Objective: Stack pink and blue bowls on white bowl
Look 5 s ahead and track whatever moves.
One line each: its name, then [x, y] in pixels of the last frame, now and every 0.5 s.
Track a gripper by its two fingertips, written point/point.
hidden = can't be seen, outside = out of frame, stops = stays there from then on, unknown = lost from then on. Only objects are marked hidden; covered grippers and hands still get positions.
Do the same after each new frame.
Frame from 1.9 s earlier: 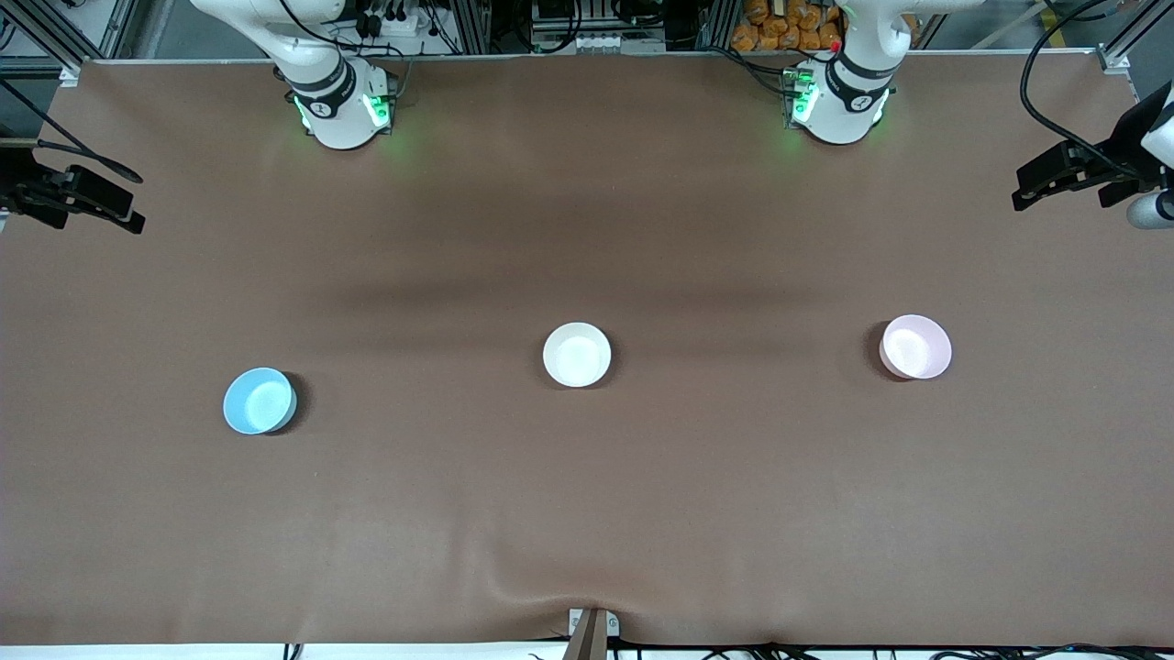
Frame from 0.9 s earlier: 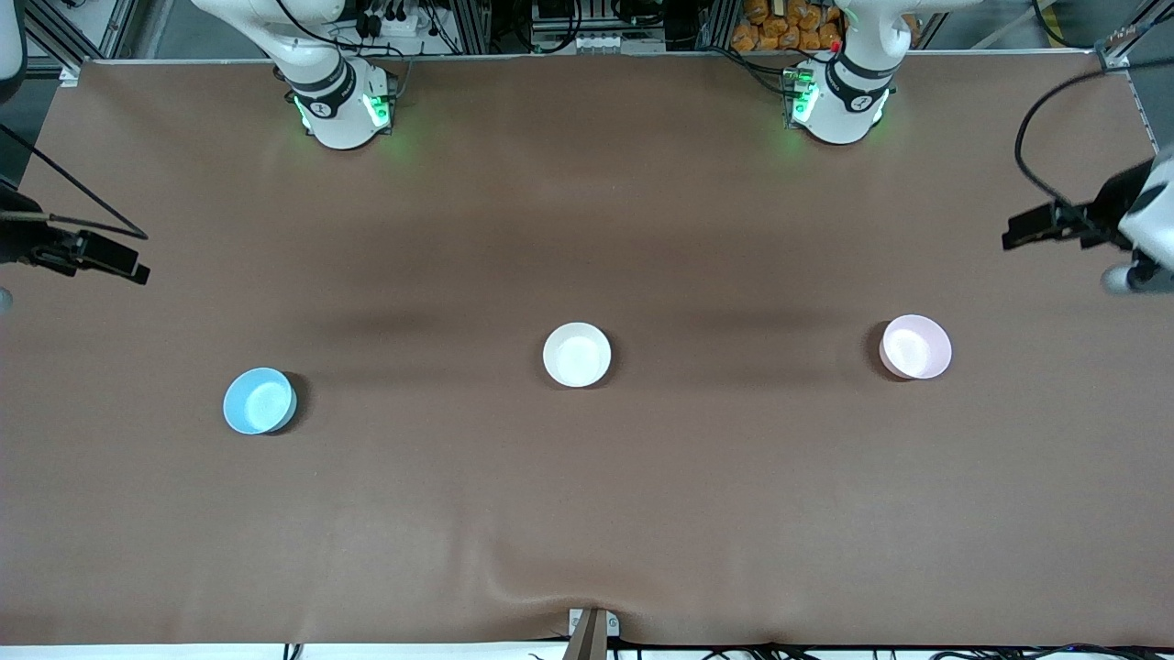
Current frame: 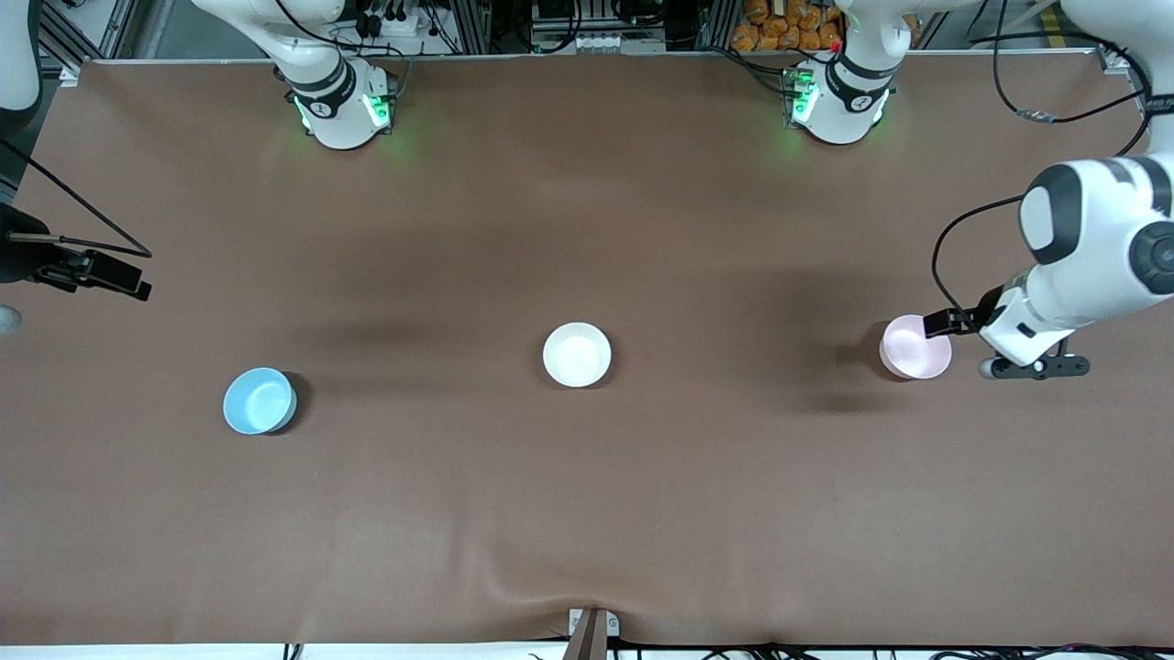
pink bowl: [915, 346] [915, 346] [915, 346] [915, 346] [912, 346] [872, 363] [755, 368] [657, 352] [569, 336] [578, 347] [578, 348]
robot's left gripper: [930, 333]/[985, 331] [922, 345]/[972, 348] [926, 346]/[964, 348] [929, 348]/[956, 350] [941, 351]/[943, 351] [906, 365]/[908, 365] [789, 371]/[791, 370] [650, 338]/[651, 338] [599, 330]/[600, 330] [608, 341]/[610, 340] [608, 341]/[609, 341]

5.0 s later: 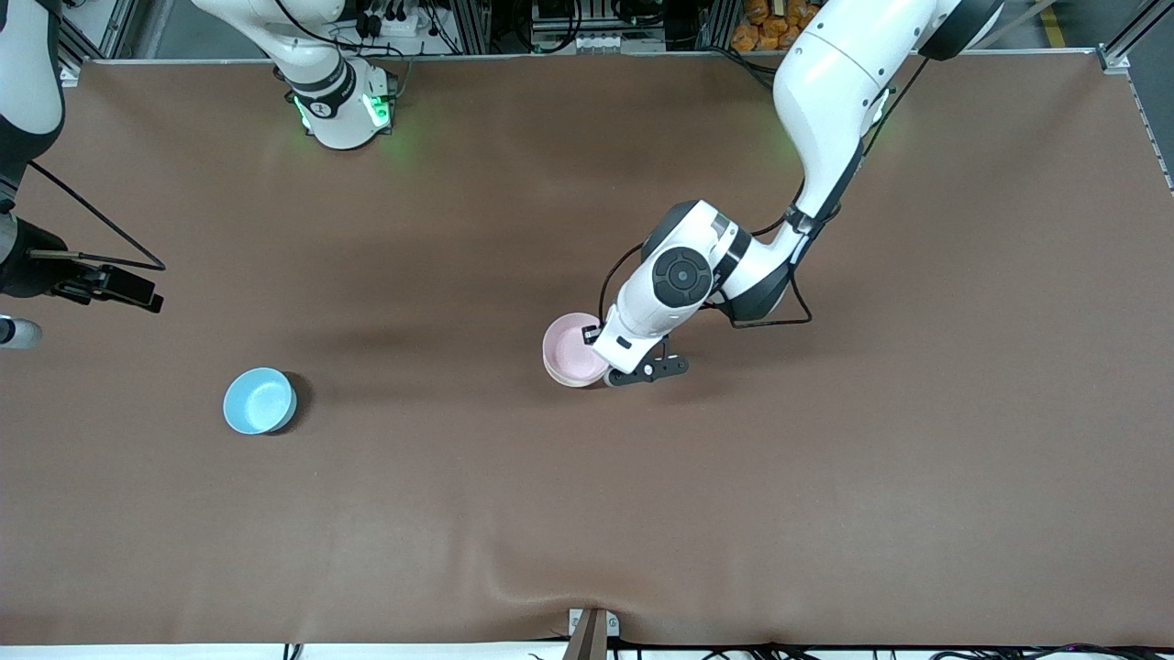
robot's left gripper: [607, 341]/[609, 341] [606, 345]/[607, 345] [604, 346]/[610, 345] [589, 351]/[624, 344] [608, 354]/[659, 343] [692, 356]/[750, 344] [801, 351]/[864, 344] [877, 301]/[945, 296] [961, 232]/[1036, 228] [998, 173]/[1078, 167] [1007, 179]/[1087, 172]
robot's right gripper: [93, 298]/[157, 305] [92, 298]/[156, 305] [94, 299]/[158, 306] [97, 300]/[160, 307] [106, 314]/[167, 322] [126, 359]/[182, 365] [161, 402]/[211, 405] [190, 407]/[237, 411] [211, 399]/[256, 403] [223, 402]/[251, 404] [236, 404]/[238, 404]

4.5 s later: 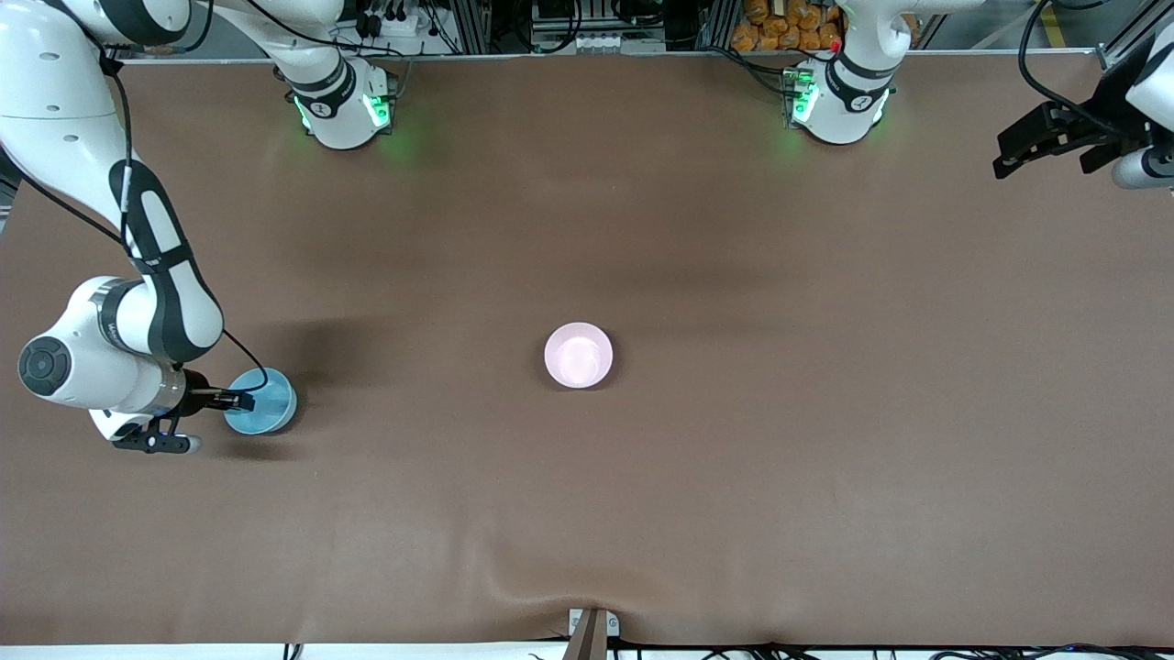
blue bowl: [261, 401] [262, 406] [273, 410] [307, 412] [389, 402] [484, 364] [542, 330] [576, 328] [575, 336] [574, 344] [576, 349]
robot's left gripper: [998, 173]/[1078, 167] [1007, 179]/[1087, 172] [1009, 187]/[1089, 180] [1033, 203]/[1111, 196] [1030, 203]/[1109, 196] [1027, 203]/[1106, 197] stops
robot's right gripper: [223, 402]/[251, 404] [236, 404]/[238, 404] [237, 410]/[238, 410] [270, 410]/[271, 411] [361, 393]/[362, 393] [451, 353]/[453, 354] [523, 311]/[525, 311] [547, 324]/[548, 325] [550, 325]/[551, 325] [548, 332]/[549, 333] [537, 336]/[555, 344]

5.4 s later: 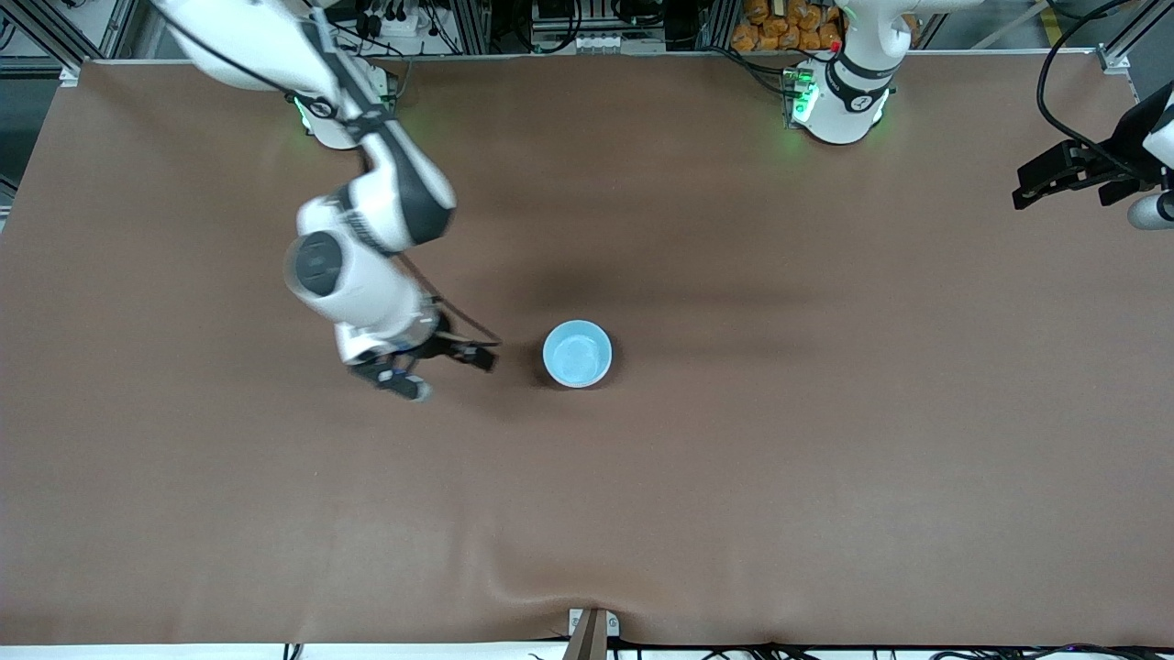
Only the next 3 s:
robot's right gripper: [448, 347]/[491, 364] [325, 337]/[375, 345] [184, 286]/[242, 284] [111, 244]/[180, 241] [89, 236]/[159, 234] [65, 240]/[134, 243] [58, 241]/[127, 245]

